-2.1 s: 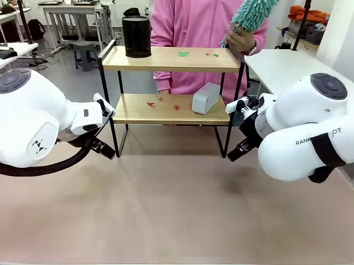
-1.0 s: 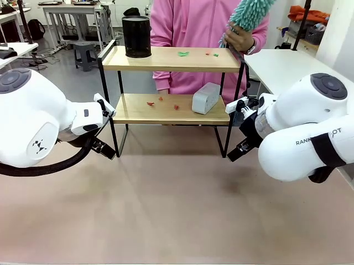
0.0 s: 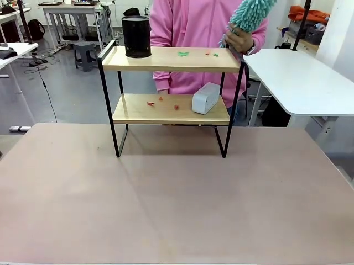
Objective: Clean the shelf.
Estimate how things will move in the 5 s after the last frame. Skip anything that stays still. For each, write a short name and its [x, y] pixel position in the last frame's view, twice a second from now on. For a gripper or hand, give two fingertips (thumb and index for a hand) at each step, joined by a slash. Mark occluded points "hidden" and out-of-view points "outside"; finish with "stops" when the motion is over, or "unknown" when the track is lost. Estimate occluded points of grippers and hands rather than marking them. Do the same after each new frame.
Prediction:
teal microfiber duster: [251, 13] [253, 17] [269, 41] [282, 66] [285, 73] [283, 72] [282, 73] stops
hand on the right: [242, 24]/[230, 25] [243, 28]/[231, 29] [249, 46]/[238, 49] [254, 62]/[243, 64] [255, 66]/[245, 67] stops
robot's right gripper: outside outside outside outside outside outside [337, 101]/[342, 65] [307, 95]/[309, 61] [298, 100]/[299, 67] [294, 96]/[296, 63] [294, 83]/[295, 76]

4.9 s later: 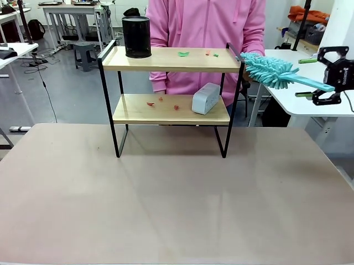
teal microfiber duster: [280, 72] [280, 72] [280, 75] [294, 90] [317, 113] [325, 125] [324, 128] [324, 128] [324, 128] [316, 134] [281, 161]
white rounded box: [206, 98] [206, 98] [206, 98] [206, 98] [206, 98] [206, 98] [205, 95] [199, 76] [193, 58] [190, 19] [186, 11]
hand on the right: [253, 66]/[243, 69] [253, 66]/[243, 69] [247, 71]/[236, 73] [239, 85]/[232, 88] [229, 104]/[229, 110] [224, 110]/[226, 118] [221, 102]/[222, 112] [211, 79]/[207, 87] [202, 56]/[193, 63] [200, 22]/[188, 19] [194, 16]/[180, 10]
hand on the left: [164, 104]/[161, 113] [164, 105]/[161, 114] [163, 105]/[160, 114] outside outside outside outside outside [152, 104]/[149, 113] [150, 104]/[147, 113] outside
robot's right gripper: [293, 87]/[294, 73] [294, 79]/[294, 78] [293, 81]/[293, 77] [298, 87]/[298, 83] outside outside outside outside outside outside outside

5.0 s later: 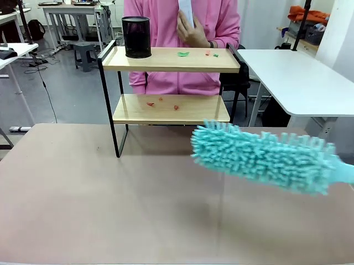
teal microfiber duster: [281, 161] [263, 133] [260, 115] [240, 111] [219, 107] [222, 105] [218, 103] [204, 103] [179, 109] [173, 108] [172, 115]
white rounded box: [186, 11] [184, 11] [185, 10] [187, 10] [189, 10] [191, 11] [202, 10] [213, 10] stops
red paper scrap: [150, 104] [150, 104] [150, 104] [150, 104] [150, 104] [150, 104] [150, 104] [150, 104] [150, 104] [147, 104] [141, 127]
small orange-red paper scrap: [160, 99] [160, 99] [160, 99] [160, 99] [160, 99] [160, 99] [160, 99] [160, 99] [154, 100] [145, 101] [136, 119]
red paper scrap: [176, 107] [176, 107] [176, 107] [175, 106] [174, 104] [174, 104] [174, 104] [174, 104] [157, 104] [148, 105] [145, 130]
hand on the right: [194, 16]/[180, 10] [192, 17]/[177, 11] [193, 17]/[178, 10] [195, 16]/[180, 10] [196, 16]/[181, 9] [199, 15]/[185, 9] [210, 14]/[195, 7] [222, 13]/[207, 6] stops
robot's right gripper: outside [317, 156]/[316, 156] [299, 139]/[296, 139] [246, 139]/[243, 139] [239, 130]/[236, 129] [242, 128]/[239, 127] [234, 124]/[231, 123] [217, 127]/[213, 126] [193, 131]/[189, 130] [190, 130]/[186, 130] [199, 132]/[196, 132]

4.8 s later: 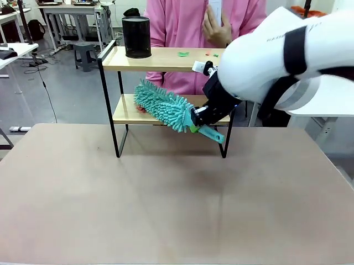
teal microfiber duster: [172, 110] [171, 123] [186, 123] [235, 104] [310, 71] [342, 68] [342, 65] stops
black mesh pen holder: [137, 37] [137, 37] [137, 37] [137, 37] [137, 37] [137, 37] [137, 37] [137, 37] [137, 37] [136, 37] [153, 28]
white rounded box: [215, 10] [216, 10] [216, 10] [215, 11] [215, 11] [215, 11] [197, 34] [197, 77] [200, 96] stops
red paper scrap: [140, 109] [142, 153] [144, 159] stops
small orange-red paper scrap: [138, 107] [134, 138] [130, 155] [128, 161] stops
red paper scrap: [143, 110] [148, 159] stops
hand on the right: [223, 12]/[209, 6] [224, 13]/[209, 6] [224, 13]/[209, 6] [223, 13]/[209, 7] [224, 13]/[209, 7] [223, 13]/[208, 7] [207, 33]/[195, 36] [200, 65]/[198, 73] [201, 67]/[197, 72] [162, 32]/[163, 44] [155, 8]/[155, 24]
hand on the left: outside [160, 104]/[157, 113] [161, 104]/[157, 113] [161, 104]/[158, 113] [161, 104]/[158, 113] [161, 104]/[158, 113] [161, 103]/[157, 112] [159, 103]/[156, 112] [157, 102]/[154, 111] [155, 102]/[152, 111] [151, 103]/[148, 112]
robot's right gripper: [194, 130]/[191, 131] [207, 139]/[205, 140] [233, 143]/[232, 143] [274, 137]/[275, 136] outside outside outside stops

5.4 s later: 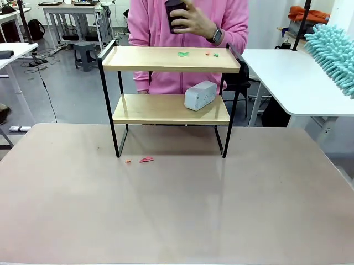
teal microfiber duster: [342, 63] [313, 52] [284, 41] [255, 30] [253, 38] [244, 46] [222, 52] [200, 58] [204, 79] [215, 83] [271, 29]
black mesh pen holder: [178, 16] [182, 12] [186, 8] [190, 4] [204, 2] [213, 1] [212, 1] [211, 1] [211, 2] [211, 3] hidden
large green paper scrap: [183, 54] [183, 54] [183, 54] [183, 54] [183, 54] [178, 54] [164, 56] [151, 59] [143, 148] [142, 177] [142, 177]
orange paper scrap: [207, 54] [207, 54] [207, 54] [207, 54] [207, 54] [199, 55] [179, 58] [159, 62] [157, 157] [158, 170] [158, 170]
small green paper scrap: [216, 55] [216, 55] [216, 55] [216, 55] [216, 55] [216, 55] hidden hidden hidden [170, 163] [170, 163]
hand on the right: [181, 1]/[170, 14] [187, 1]/[175, 9] [192, 2]/[179, 5] [197, 3]/[183, 0] [219, 0]/[198, 0] [229, 0]/[208, 0] [229, 0]/[207, 0] [229, 0]/[206, 0] [229, 0]/[206, 0] [230, 0]/[207, 0] outside
hand on the left: [148, 105]/[144, 114] outside outside outside outside [164, 102]/[161, 111] [163, 103]/[160, 112] [162, 104]/[159, 113] outside outside [163, 105]/[159, 114]
robot's right gripper: outside [290, 75]/[289, 71] [272, 78]/[270, 74] [274, 52]/[271, 49] [269, 55]/[265, 53] [261, 62]/[257, 60] [238, 70]/[234, 69] [227, 74]/[223, 72] [263, 92]/[262, 89] [275, 87]/[275, 82] outside

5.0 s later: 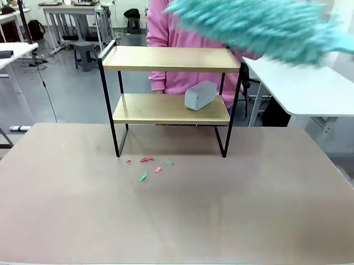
teal microfiber duster: [271, 29] [342, 73] [328, 107] [330, 107] [322, 99] [302, 80] [283, 75] [267, 127] [255, 154] [247, 163] [239, 172]
black mesh pen holder: hidden [211, 3] [209, 2] [196, 10] [180, 26] [178, 33] [176, 38] stops
hand on the right: outside [229, 0]/[207, 0] [226, 0]/[204, 0] [211, 2]/[196, 1] [191, 6]/[191, 5] [183, 11]/[191, 9] [184, 28]/[197, 26] [219, 92]/[225, 97] [233, 117]/[235, 125] [232, 115]/[234, 125] [231, 113]/[232, 124]
robot's left gripper: outside outside outside outside outside outside [52, 109]/[75, 124] [84, 121]/[99, 136] [135, 139]/[141, 148] [153, 158]/[161, 166] [158, 182]/[168, 188]
robot's right gripper: outside outside [336, 129]/[336, 124] [353, 128]/outside [353, 128]/[353, 124] outside outside outside [324, 167]/[324, 164] [316, 176]/[316, 173] [317, 164]/[318, 161]

